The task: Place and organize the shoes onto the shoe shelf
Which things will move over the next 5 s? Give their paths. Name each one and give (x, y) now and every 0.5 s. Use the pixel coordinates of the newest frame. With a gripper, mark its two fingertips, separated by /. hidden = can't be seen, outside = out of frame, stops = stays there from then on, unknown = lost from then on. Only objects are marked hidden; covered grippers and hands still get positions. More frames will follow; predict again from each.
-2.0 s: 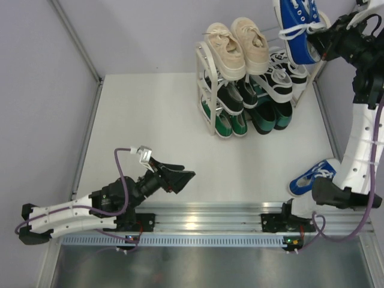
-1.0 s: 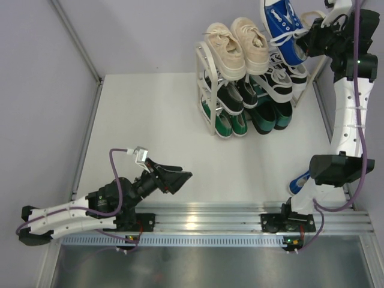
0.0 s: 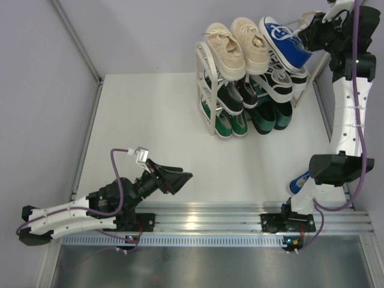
blue sneaker with white laces: (285, 44) (285, 44) (285, 44) (283, 42) (280, 39) stops
blue sneaker with white laces: (314, 177) (314, 177) (314, 177) (314, 177) (314, 177) (314, 177) (314, 177) (314, 177) (314, 177) (301, 175) (278, 172)
robot's left gripper: (182, 169)/(191, 174) (182, 169)/(192, 174) (184, 170)/(192, 176) (184, 170)/(193, 176) (185, 171)/(194, 176) (185, 171)/(194, 176) (182, 168)/(193, 172) (183, 172)/(196, 176) (195, 177)/(208, 181) (203, 178)/(216, 183) (219, 174)/(233, 181)
robot's right gripper: (298, 33)/(301, 33) (301, 38)/(326, 27) (289, 69)/(312, 62) (288, 64)/(301, 60) (281, 60)/(295, 54) (280, 64)/(304, 51) (310, 89)/(340, 80) (317, 169)/(339, 171) (312, 179)/(327, 179) (314, 174)/(315, 174) (275, 161)/(276, 161)

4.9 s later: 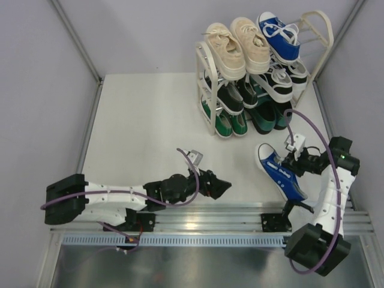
blue sneaker with white laces: (280, 172) (264, 172) (254, 171) (229, 165) (227, 162) (227, 160) (228, 158) (239, 149) (262, 102) (291, 36) (311, 29)
robot's left gripper: (216, 176)/(230, 183) (240, 164)/(254, 172) (243, 162)/(246, 163) (217, 159)/(220, 159) (215, 157)/(217, 156) (216, 155)/(218, 154) (214, 152)/(217, 151) (205, 148)/(209, 149) (176, 149)/(180, 152) (172, 158)/(179, 160) (174, 160)/(180, 162)
robot's right gripper: (280, 163)/(280, 162) (260, 158)/(260, 157) (252, 165)/(255, 152) (256, 182)/(259, 157) (251, 176)/(256, 154) (243, 173)/(247, 157) (245, 159)/(245, 158) (260, 145)/(261, 144) (283, 103)/(284, 102) (322, 27)/(323, 27) outside

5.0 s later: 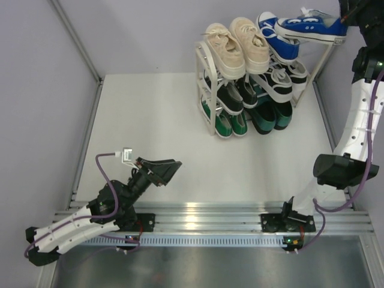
blue sneaker with white laces: (311, 29) (303, 29) (299, 31) (308, 34) (311, 35) (311, 35) (311, 35) (311, 34) (309, 34) (309, 31) (311, 28)
robot's right gripper: outside (329, 2)/(330, 2) (306, 30)/(315, 29) (305, 33)/(325, 28) (320, 39)/(343, 32) (320, 44)/(336, 45) (317, 43)/(333, 45) (320, 45)/(324, 45) (322, 42)/(328, 41) (305, 45)/(313, 41) (311, 44)/(318, 39)

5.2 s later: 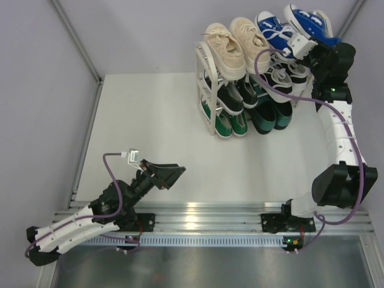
blue sneaker with white laces: (312, 28) (308, 32) (308, 34) (306, 34) (305, 34) (303, 34) stops
robot's right gripper: (309, 45)/(315, 39) (306, 48)/(327, 28) (337, 32)/(368, 19) (324, 37)/(338, 40) (312, 39)/(320, 42) (309, 41)/(310, 41) (304, 38)/(305, 37) (301, 35)/(309, 32) (304, 31)/(311, 28) (311, 27)/(312, 27) (308, 25)/(310, 24)

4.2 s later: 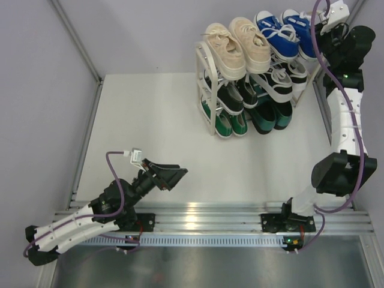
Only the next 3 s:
robot's left gripper: (179, 165)/(186, 169) (179, 166)/(186, 169) (180, 166)/(188, 170) (172, 160)/(181, 165) (138, 149)/(155, 151) (132, 149)/(155, 151) (134, 151)/(156, 154)
robot's right gripper: (311, 28)/(314, 27) (310, 26)/(311, 25) (302, 30)/(312, 25) (329, 39)/(362, 30) (304, 121)/(332, 117) (317, 129)/(344, 137) (313, 135)/(338, 144)

